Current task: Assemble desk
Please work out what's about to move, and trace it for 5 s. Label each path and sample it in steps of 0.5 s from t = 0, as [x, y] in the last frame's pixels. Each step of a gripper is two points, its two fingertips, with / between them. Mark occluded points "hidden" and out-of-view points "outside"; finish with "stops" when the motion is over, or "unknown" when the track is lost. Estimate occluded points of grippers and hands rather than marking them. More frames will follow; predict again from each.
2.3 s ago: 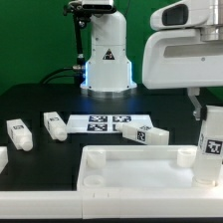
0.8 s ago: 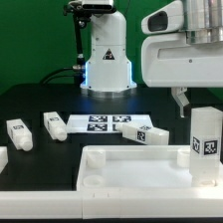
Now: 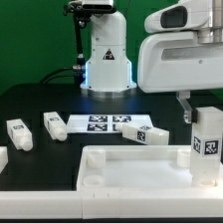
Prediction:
gripper: [198, 121]/outside [200, 120]/[219, 122] [201, 119]/[214, 123] [207, 119]/[214, 124] [189, 122]/outside [189, 128]/outside [198, 127]/[220, 128] [199, 125]/[216, 129] [203, 127]/[209, 131] [193, 126]/outside [187, 127]/outside

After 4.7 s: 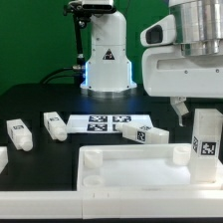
gripper: [191, 125]/outside [188, 128]/outside [199, 128]/outside [200, 128]/[219, 131] [206, 127]/[214, 132] [207, 126]/[215, 133] [190, 126]/outside [187, 129]/outside [198, 129]/[220, 131] [200, 127]/[215, 131] [208, 126]/[213, 131]

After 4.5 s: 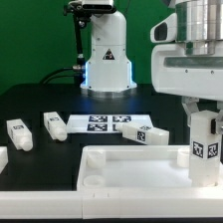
gripper: [200, 127]/[215, 131] [208, 126]/[213, 131] [210, 127]/[210, 132] [212, 105]/[216, 112] [213, 108]/[219, 116] [206, 102]/outside [198, 106]/outside [190, 105]/outside [186, 107]/outside [173, 112]/[206, 108] [186, 115]/[215, 112]

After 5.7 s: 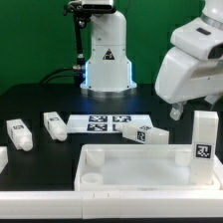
white desk leg: [144, 133] [144, 133] [144, 133] [144, 133] [144, 133] [144, 133] [144, 133] [144, 133] [146, 133] [130, 100] [128, 97]
gripper: [180, 117]/[202, 111] [170, 113]/[197, 111] [165, 121]/[188, 115] [158, 126]/[180, 117] [157, 132]/[176, 121] [150, 136]/[170, 126] [148, 137]/[168, 127] [144, 138]/[164, 130] [148, 134]/[157, 131] [125, 104]/[138, 101] [118, 94]/[132, 91]

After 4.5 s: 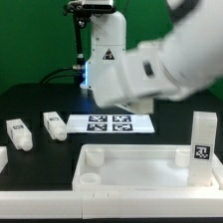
white desk leg: [202, 151] [202, 151] [202, 151] [202, 151] [202, 151] [202, 151] [202, 151] [201, 151] [197, 151] [197, 150] [195, 150]
white desk leg: [130, 100] [128, 97] [126, 93] [121, 96] [111, 108] [101, 120] [96, 128] [91, 137] [87, 139] [89, 143] [87, 144]
white desk top: [148, 170] [148, 170] [148, 170] [148, 170] [148, 170] [148, 170] [148, 170] [147, 170] [143, 170] [142, 169] [142, 168]
gripper: [125, 104]/[138, 101] [118, 94]/[132, 91] [104, 91]/[121, 88] [119, 84]/[139, 80] [99, 93]/[118, 91] [87, 110]/[107, 110] [84, 118]/[104, 118] [79, 122]/[100, 122] [76, 123]/[97, 124] [78, 129]/[98, 130] [68, 129]/[108, 131]

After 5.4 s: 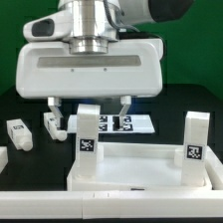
white desk leg: [195, 150] [195, 150] [198, 149] [201, 145] [200, 143] [200, 143] [200, 143] [200, 143] [202, 145] stops
white desk leg: [87, 144] [87, 144] [88, 144] [90, 145] [93, 146] [92, 146] [92, 146] [93, 146] [92, 147] [97, 148] [95, 148]
gripper: [67, 129]/[112, 129] [63, 134]/[109, 131] [72, 135]/[100, 134] [81, 135]/[96, 138] [87, 134]/[93, 140] [74, 129]/[107, 133] [70, 133]/[115, 129] [78, 131]/[103, 129] [90, 131]/[105, 133] [106, 132]/[107, 137] [88, 131]/[117, 138]

